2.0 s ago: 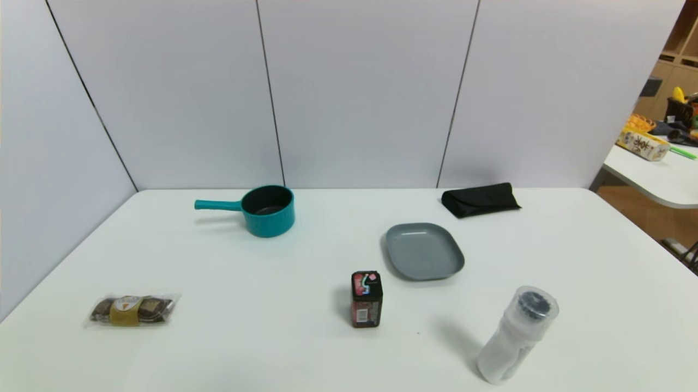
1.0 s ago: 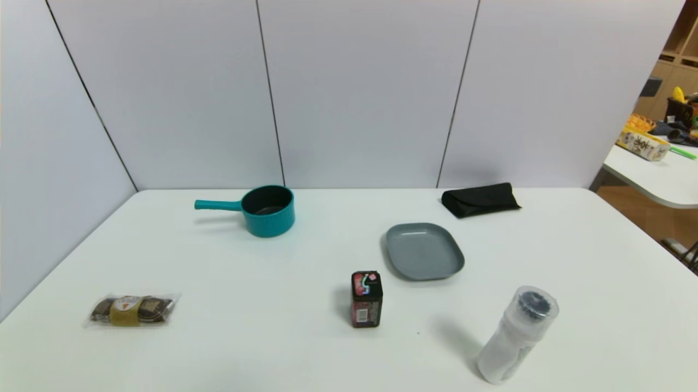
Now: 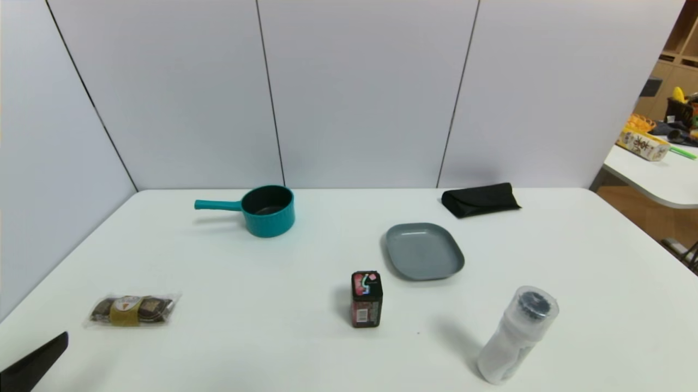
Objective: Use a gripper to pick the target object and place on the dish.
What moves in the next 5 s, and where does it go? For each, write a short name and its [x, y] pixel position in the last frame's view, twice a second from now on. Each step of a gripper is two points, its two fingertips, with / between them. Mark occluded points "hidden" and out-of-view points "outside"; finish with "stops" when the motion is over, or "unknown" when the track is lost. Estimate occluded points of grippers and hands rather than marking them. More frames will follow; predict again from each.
robot's left gripper: outside/[52, 337] [110, 215]/[171, 245] [198, 184]/[234, 220] [242, 181]/[262, 217] [257, 193]/[275, 226] [261, 191]/[279, 223] [264, 197]/[277, 231] [266, 205]/[278, 238] [269, 214]/[278, 240] [273, 225]/[273, 227] [271, 222]/[271, 224]

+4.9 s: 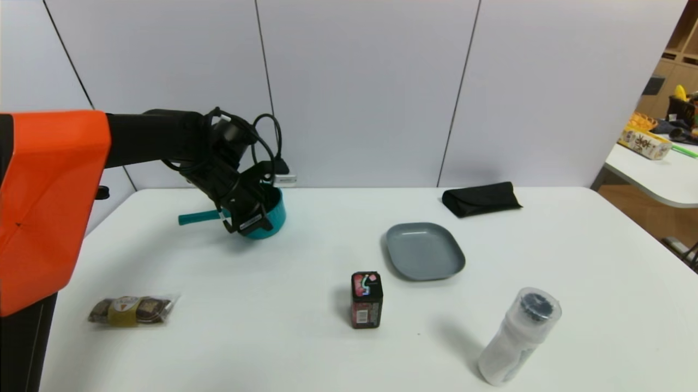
teal saucepan: [250, 212] [251, 199] [299, 193] [368, 198] [408, 212] [410, 224] [414, 236] [418, 241] stops
robot's left gripper: [272, 223]/[273, 225] [273, 209]/[274, 212] [323, 207]/[323, 210] [391, 219]/[391, 223] [431, 239]/[432, 242] [432, 254]/[433, 257] [431, 256]/[432, 261] [428, 240]/[435, 275] [389, 192]/[399, 244] [223, 195]/[238, 255] [117, 266]/[164, 314]

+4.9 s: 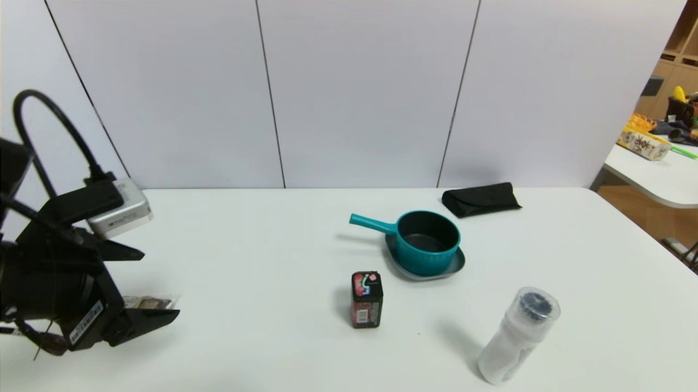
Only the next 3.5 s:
robot's left gripper: [137, 255]/[173, 310] [32, 254]/[111, 283] outside/[55, 375] outside outside outside stops

